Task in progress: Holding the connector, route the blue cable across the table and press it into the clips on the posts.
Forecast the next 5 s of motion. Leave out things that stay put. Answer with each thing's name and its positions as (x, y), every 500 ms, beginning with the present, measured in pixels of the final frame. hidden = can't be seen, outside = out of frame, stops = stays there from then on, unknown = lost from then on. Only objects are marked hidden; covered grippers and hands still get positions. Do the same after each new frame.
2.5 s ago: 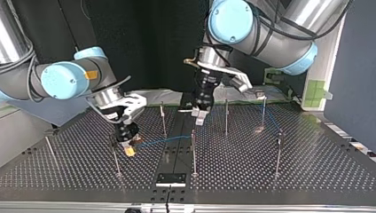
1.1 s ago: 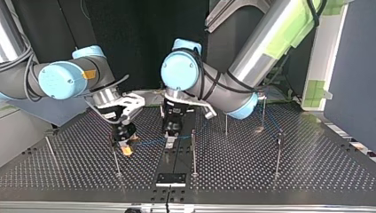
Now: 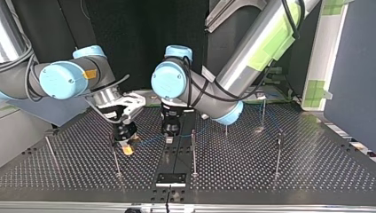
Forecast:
blue cable with connector: (223, 116) (222, 115) (221, 113) (219, 112) (219, 110) (219, 110) (218, 111) (217, 112) (215, 112) stops
robot's left gripper: (169, 142) (175, 136) (175, 124) (175, 109) (176, 102) (174, 104) (176, 107) (177, 111) (179, 122) (178, 117) (177, 113)
robot's right gripper: (133, 145) (135, 142) (139, 126) (139, 116) (138, 107) (142, 99) (138, 102) (135, 104) (129, 110) (126, 111) (125, 112)

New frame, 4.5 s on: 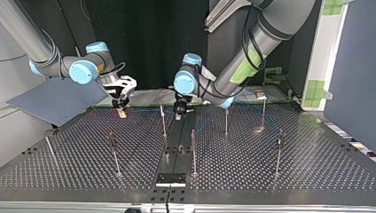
robot's left gripper: (178, 117) (177, 113) (171, 105) (160, 99) (150, 95) (145, 107) (142, 109) (143, 109) (143, 110) (144, 113) (142, 118)
robot's right gripper: (126, 111) (125, 112) (124, 112) (123, 113) (119, 116) (118, 117) (117, 117) (117, 117) (118, 117) (120, 118) (104, 130)

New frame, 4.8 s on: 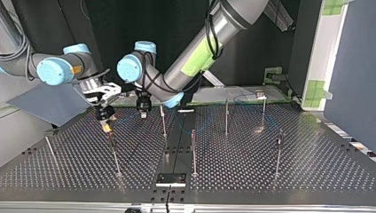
blue cable with connector: (208, 115) (205, 116) (203, 117) (201, 119) (200, 120) stops
robot's left gripper: (143, 117) (138, 121) (139, 126) (133, 138) (134, 144) (137, 149) (136, 145) (136, 143) (132, 134) (129, 131) (141, 134)
robot's right gripper: (111, 125) (102, 130) (98, 133) (94, 137) (87, 140) (82, 141) stops

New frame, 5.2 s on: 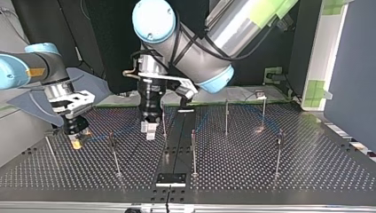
robot's left gripper: (148, 134) (157, 120) (164, 109) (172, 99) (181, 84) (189, 70) (197, 60) (201, 56) stops

